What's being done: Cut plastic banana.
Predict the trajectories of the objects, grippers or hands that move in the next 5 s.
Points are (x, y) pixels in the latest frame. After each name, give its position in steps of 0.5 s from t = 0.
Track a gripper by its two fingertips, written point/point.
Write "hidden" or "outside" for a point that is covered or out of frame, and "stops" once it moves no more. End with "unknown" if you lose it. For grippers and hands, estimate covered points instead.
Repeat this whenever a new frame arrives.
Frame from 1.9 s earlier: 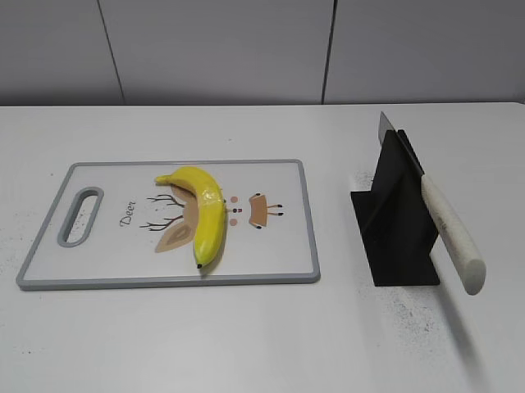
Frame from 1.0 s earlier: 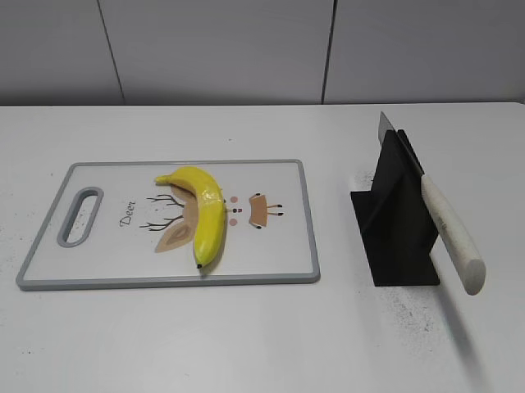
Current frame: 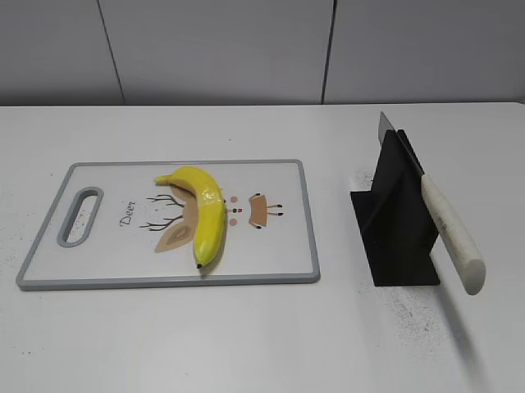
knife with white handle: (429, 197) (429, 197) (430, 198) (430, 198) (433, 197) (436, 196) (437, 179) (427, 115) (418, 50) (364, 40) (299, 82)
robot's right gripper: outside outside outside (457, 219)/(522, 211) (419, 245)/(470, 238) (433, 252)/(451, 250) (451, 227)/(470, 226) (473, 157)/(493, 156) (474, 61)/(491, 55) (405, 68)/(415, 58) (341, 94)/(345, 84)

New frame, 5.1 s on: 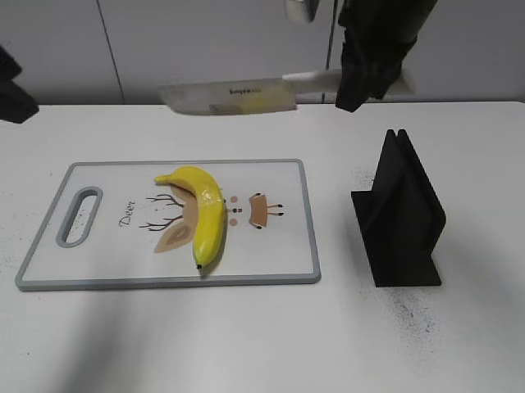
knife with white handle: (283, 92) (236, 134) (231, 132) (232, 133) (238, 151) (244, 182) (238, 155) (235, 121) (237, 116) (242, 113) (261, 99)
robot's left gripper: (11, 70)/(27, 119) (122, 98)/(120, 139) (147, 136)/(144, 169) (147, 150)/(146, 151) (163, 174)/(163, 174) (177, 201)/(177, 202) (167, 181)/(166, 181) (150, 155)/(150, 155) (162, 135)/(163, 175) (171, 74)/(175, 116) (76, 23)/(110, 54)
robot's right gripper: (337, 105)/(339, 95) (304, 134)/(302, 125) (294, 133)/(293, 123) (297, 140)/(296, 131) (300, 159)/(299, 151) (307, 202)/(306, 194) (304, 167)/(304, 158) (302, 128)/(302, 117) (306, 127)/(307, 117) (304, 128)/(304, 119) (308, 122)/(313, 115)

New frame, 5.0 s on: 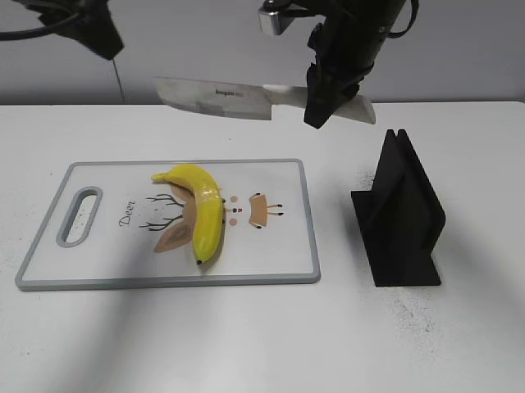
knife with white handle: (261, 99) (298, 50) (376, 62) (434, 112) (467, 155) (460, 157) (454, 162) (444, 175) (433, 192) (429, 197) (429, 197)
robot's left gripper: (76, 23)/(110, 54) outside/(12, 53) outside outside outside stops
robot's right gripper: (308, 122)/(313, 115) (317, 74)/(328, 72) (391, 92)/(407, 91) (477, 161)/(496, 162) (493, 209)/(512, 210) (470, 200)/(489, 201) (461, 205)/(479, 206) (450, 221)/(467, 222) (419, 215)/(468, 219) (422, 169)/(487, 170) outside

